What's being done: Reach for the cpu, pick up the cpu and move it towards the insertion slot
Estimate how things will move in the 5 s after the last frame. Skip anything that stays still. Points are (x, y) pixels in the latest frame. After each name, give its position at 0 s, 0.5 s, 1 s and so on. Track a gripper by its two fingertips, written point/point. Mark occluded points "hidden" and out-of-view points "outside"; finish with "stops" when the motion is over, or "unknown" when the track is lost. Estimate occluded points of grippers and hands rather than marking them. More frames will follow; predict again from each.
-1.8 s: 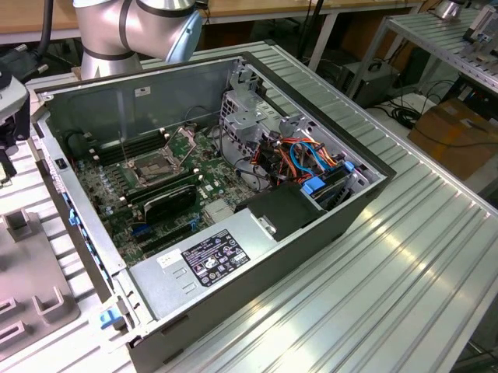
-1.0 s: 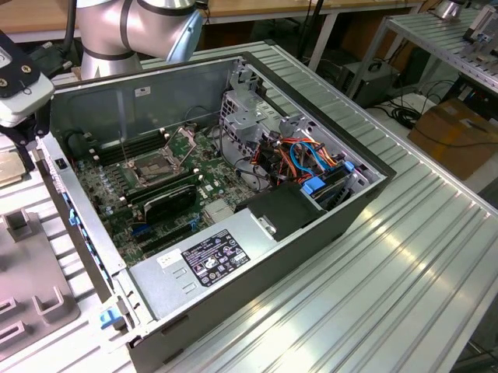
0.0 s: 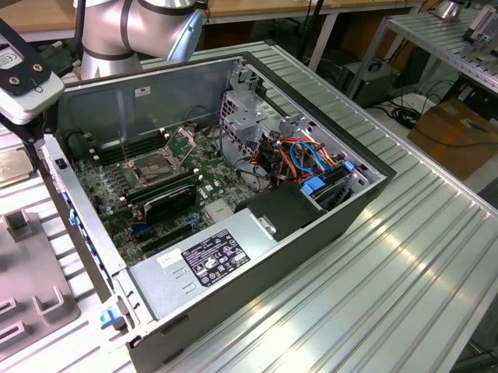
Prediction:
square silver CPU chip: (11, 168) (15, 166) (21, 165) (29, 162) (41, 159) (52, 156) (61, 154) (68, 152) (73, 151) (78, 150) (81, 149)
black two-finger gripper: (0, 180)/(37, 167) (0, 179)/(41, 166) (0, 178)/(49, 163) (5, 176)/(57, 160) (18, 173)/(68, 157) (29, 170)/(78, 154) (39, 168)/(87, 152) (46, 166)/(93, 150) (51, 164)/(97, 148) (56, 163)/(102, 147) (60, 161)/(105, 147)

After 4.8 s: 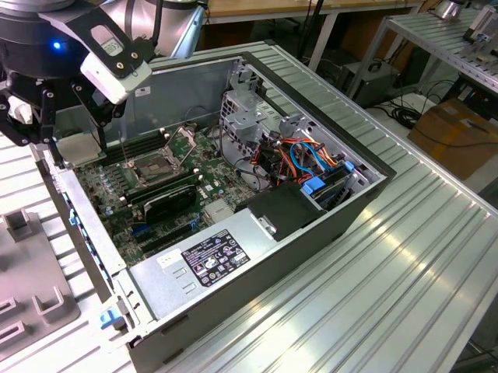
square silver CPU chip: (80, 149) (83, 148) (87, 148) (91, 146) (101, 142) (111, 139) (120, 135) (127, 133) (133, 130) (138, 128) (140, 126)
black two-finger gripper: (59, 162)/(104, 147) (62, 161)/(107, 146) (66, 160)/(110, 145) (71, 158)/(114, 144) (81, 154)/(123, 140) (92, 150)/(132, 137) (102, 146)/(141, 134) (109, 143)/(147, 131) (115, 141)/(153, 129) (121, 138)/(158, 127) (123, 136)/(159, 125)

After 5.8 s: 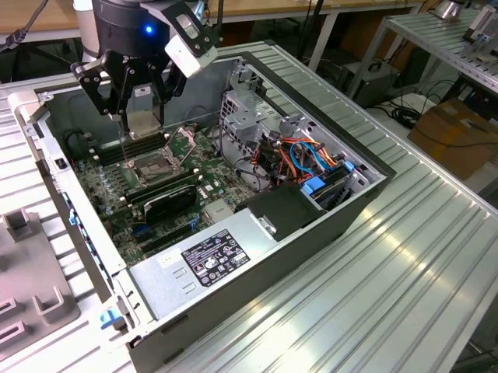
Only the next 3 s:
square silver CPU chip: (143, 124) (144, 120) (145, 116) (146, 112) (147, 107) (142, 99) (139, 94)
black two-finger gripper: (127, 133)/(162, 123) (128, 128)/(162, 119) (129, 124)/(163, 115) (131, 120)/(164, 111) (132, 114)/(164, 106) (126, 106)/(159, 98) (123, 101)/(156, 93)

